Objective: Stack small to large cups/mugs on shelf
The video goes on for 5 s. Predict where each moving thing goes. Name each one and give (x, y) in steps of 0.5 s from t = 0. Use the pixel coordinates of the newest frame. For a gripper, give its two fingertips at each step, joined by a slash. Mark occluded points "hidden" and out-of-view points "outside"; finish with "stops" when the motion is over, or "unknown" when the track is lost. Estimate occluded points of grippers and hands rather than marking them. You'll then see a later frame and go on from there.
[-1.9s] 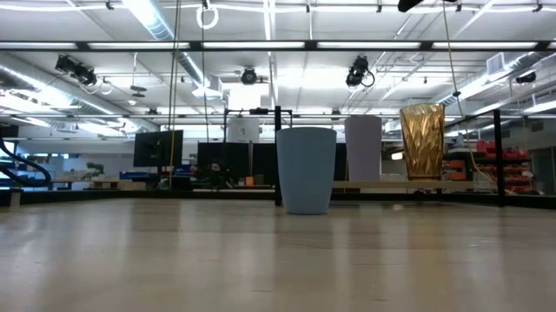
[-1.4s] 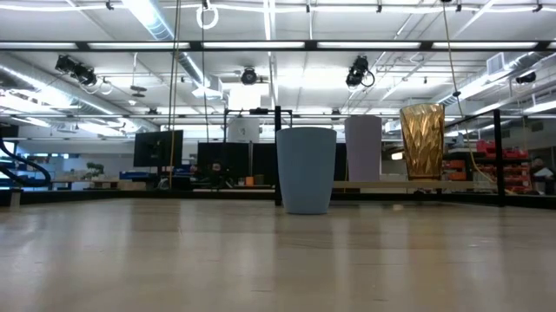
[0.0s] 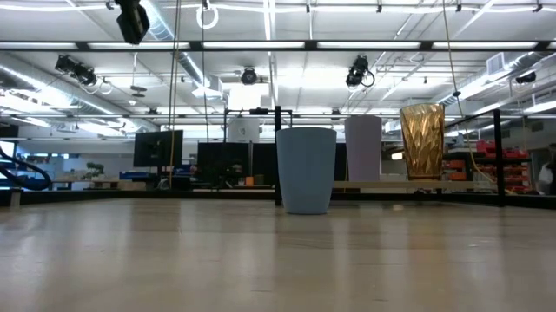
robot's left gripper: outside (184, 6)/(184, 6) (179, 14)/(179, 14) (167, 25)/(167, 22) (164, 37)/(165, 35) (164, 40)/(164, 39) (163, 43)/(163, 41) (162, 47)/(162, 45) stops
robot's right gripper: outside outside (352, 28)/(352, 30) (331, 55)/(332, 57) (327, 81)/(328, 82) (321, 107)/(324, 110) (316, 117)/(320, 120) (313, 129)/(317, 133) (313, 128)/(317, 131) (313, 127)/(317, 130) (322, 143)/(325, 146)

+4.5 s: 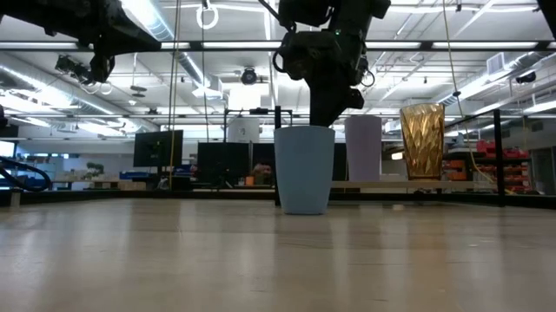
blue plastic cup: (304, 168) (304, 167) (303, 165) (307, 151) (317, 113) (321, 90) (324, 100) (316, 124) (316, 147) (312, 150) (310, 152)
robot's left gripper: (162, 48)/(162, 48) (162, 48)/(162, 47) (162, 49)/(162, 47) (162, 49)/(162, 47) (161, 52)/(161, 52) (161, 53)/(161, 53) (173, 69)/(173, 67) (180, 69)/(181, 68) (183, 63)/(183, 62) stops
robot's right gripper: (313, 127)/(317, 130) (322, 143)/(325, 146) (314, 141)/(315, 142) (315, 140)/(315, 140) (329, 90)/(329, 90) (334, 72)/(334, 72) (334, 81)/(334, 81) (325, 102)/(325, 102) (322, 131)/(322, 131) (320, 129)/(320, 129) (316, 133)/(316, 133)

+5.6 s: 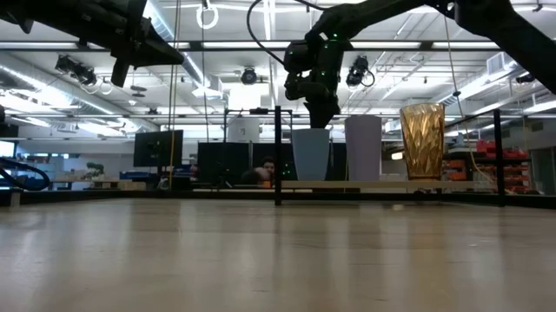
robot's left gripper: (183, 61)/(184, 59) (183, 61)/(184, 59) (183, 61)/(184, 60) (184, 60)/(184, 60) (183, 61)/(184, 58) (184, 60)/(184, 58) (189, 5)/(188, 2) outside outside outside outside
robot's right gripper: (316, 133)/(317, 134) (315, 133)/(317, 134) (317, 128)/(319, 129) (329, 82)/(331, 84) outside outside outside outside outside outside outside

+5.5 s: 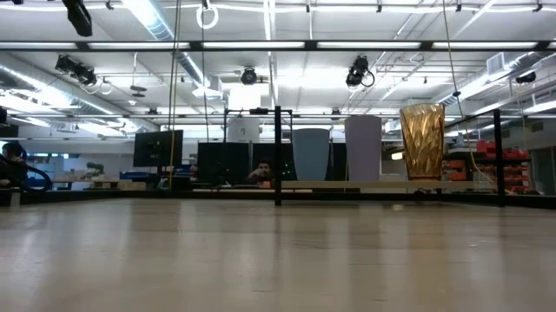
robot's left gripper: outside outside (119, 36)/(118, 32) (119, 56)/(118, 54) (133, 84)/(133, 82) (145, 76)/(144, 73) (145, 80)/(145, 77) stops
robot's right gripper: outside outside outside outside/(465, 8) (463, 13)/(458, 21) (460, 20)/(455, 28) (458, 45)/(454, 52) stops

